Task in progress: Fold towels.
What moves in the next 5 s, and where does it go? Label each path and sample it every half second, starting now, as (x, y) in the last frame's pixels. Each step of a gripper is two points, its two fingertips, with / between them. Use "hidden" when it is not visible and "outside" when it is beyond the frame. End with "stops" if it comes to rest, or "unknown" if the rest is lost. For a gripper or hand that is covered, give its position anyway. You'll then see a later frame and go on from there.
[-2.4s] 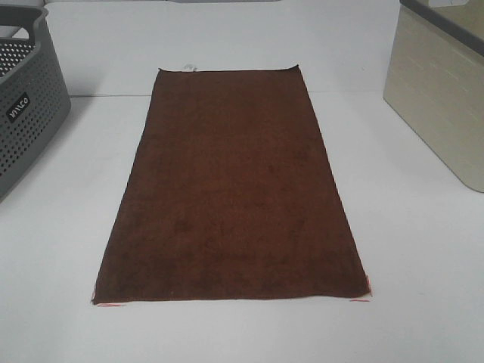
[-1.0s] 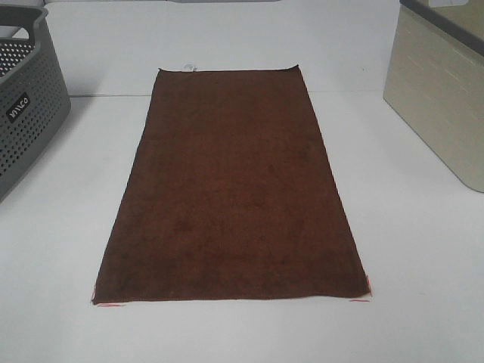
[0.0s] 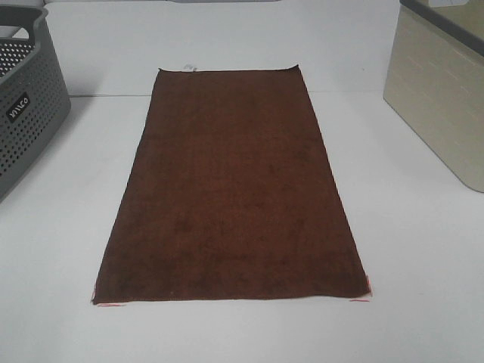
left gripper: outside outside outside outside outside outside (83, 211)/(26, 248) (126, 225)/(77, 260) (151, 240)/(104, 270) (149, 255)/(127, 270) (136, 274)/(133, 278)
right gripper: outside outside outside outside outside outside (376, 244)/(427, 257) (342, 247)/(387, 260) (329, 254)/(372, 268) (332, 263)/(353, 272) (342, 277)/(346, 282)

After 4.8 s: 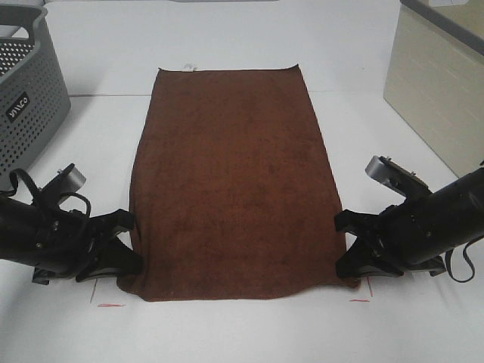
brown towel: (234, 185) (233, 205) (232, 228) (231, 195) (231, 167) (229, 148) (228, 131) (228, 134) (228, 136) stops
left gripper: (142, 264)/(139, 268) (122, 295)/(119, 301) (99, 332)/(95, 339) (116, 252)/(112, 258) (135, 148)/(131, 155) (147, 100)/(144, 105) (159, 61)/(156, 64) (162, 82)/(158, 86) (167, 88)/(153, 98) (173, 93)/(147, 109) (170, 104)/(137, 124)
right gripper: (337, 268)/(341, 273) (353, 298)/(357, 304) (370, 333)/(375, 341) (359, 240)/(363, 247) (340, 144)/(344, 149) (321, 101)/(325, 105) (302, 65)/(306, 68) (302, 81)/(306, 84) (300, 94)/(316, 99) (298, 107)/(326, 114) (299, 122)/(334, 130)

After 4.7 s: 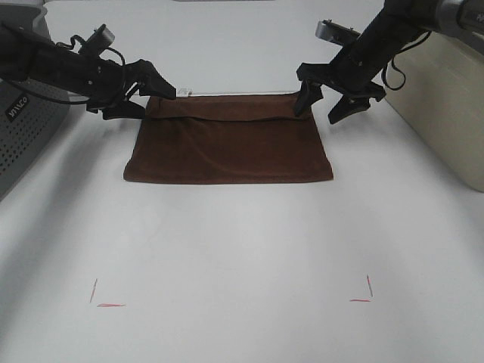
brown towel: (228, 140) (228, 140) (228, 140) (228, 140) (229, 140) (230, 140) (231, 144) (228, 157) (224, 156) (219, 137) (220, 141)
left gripper: (175, 95)/(144, 114) (166, 112)/(131, 133) (156, 129)/(118, 151) (154, 135)/(115, 157) (159, 142)/(121, 161) (170, 154)/(139, 162) (156, 165)/(152, 168) (137, 174)/(133, 177) (127, 157)/(123, 160) (128, 117)/(119, 122) (141, 121)/(111, 134)
right gripper: (296, 113)/(330, 121) (301, 129)/(337, 138) (305, 144)/(343, 155) (304, 148)/(341, 159) (296, 147)/(332, 159) (297, 154)/(324, 160) (304, 162)/(309, 163) (315, 169)/(319, 170) (311, 158)/(315, 159) (296, 115)/(304, 116) (288, 116)/(314, 122)

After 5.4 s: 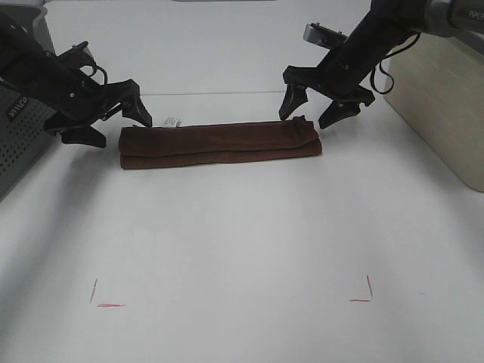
brown towel: (221, 144) (222, 144) (220, 145) (185, 130) (191, 130) (206, 135) (211, 137) (213, 138) (214, 139) stops
left gripper: (150, 124)/(105, 143) (150, 135)/(136, 143) (146, 140)/(142, 144) (117, 88)/(112, 91) (165, 76)/(160, 80) (226, 92)/(204, 104) (223, 65)/(188, 76) (188, 40)/(148, 46) (162, 45)/(122, 51) (159, 57)/(117, 62) (139, 28)/(93, 33)
right gripper: (282, 118)/(321, 126) (283, 119)/(323, 127) (283, 119)/(323, 127) (284, 113)/(325, 122) (287, 94)/(328, 104) (288, 87)/(331, 97) (267, 74)/(306, 91) (225, 71)/(258, 99) (204, 90)/(235, 117) (233, 109)/(270, 125) (266, 84)/(311, 92)

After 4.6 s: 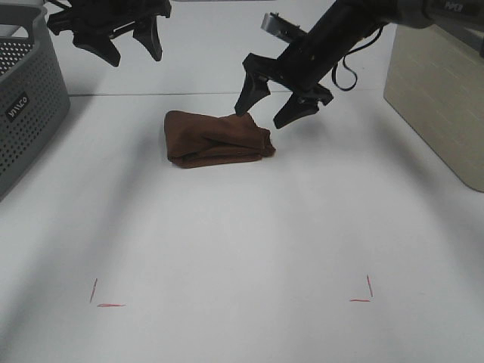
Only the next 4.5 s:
left gripper: (159, 59)/(116, 64) (139, 28)/(93, 33) outside outside outside outside outside outside outside outside
right gripper: (238, 113)/(277, 126) (275, 74)/(322, 82) (345, 66)/(402, 65) (418, 101)/(482, 88) outside outside outside outside outside outside

